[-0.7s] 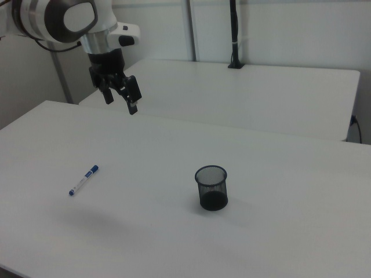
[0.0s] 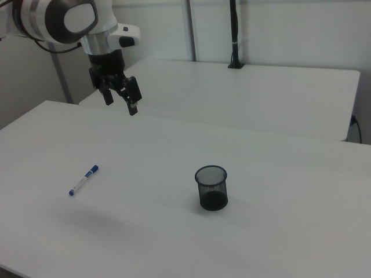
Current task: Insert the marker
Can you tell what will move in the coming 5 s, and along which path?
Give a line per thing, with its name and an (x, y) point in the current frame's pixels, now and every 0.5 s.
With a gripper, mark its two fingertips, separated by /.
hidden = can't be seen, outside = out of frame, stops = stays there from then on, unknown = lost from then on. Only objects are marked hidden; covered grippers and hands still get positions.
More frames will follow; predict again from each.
blue and white marker: (83, 180) (83, 180) (83, 180) (84, 180) (84, 180) (84, 181) (87, 175) (117, 156) (167, 128) (190, 134) (204, 151)
gripper: (134, 113)/(112, 104) (134, 116)/(109, 109) (124, 135)/(97, 134) (106, 152)/(85, 150) (106, 167)/(88, 163) (104, 174)/(92, 170) (100, 172)/(97, 171) (120, 140)/(117, 139) (175, 111)/(171, 110) (210, 122)/(206, 121) (225, 134)/(220, 134)

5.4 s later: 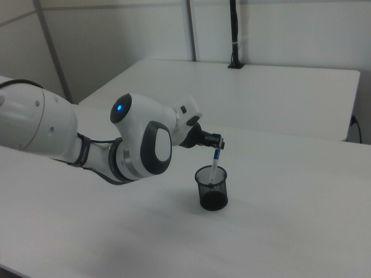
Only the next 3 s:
blue and white marker: (215, 165) (213, 181) stops
gripper: (223, 146)/(218, 145) (225, 146)/(214, 145) (228, 136)/(206, 132) (199, 125)/(181, 120) (147, 119)/(133, 110) (136, 120)/(116, 115) (143, 118)/(122, 113)

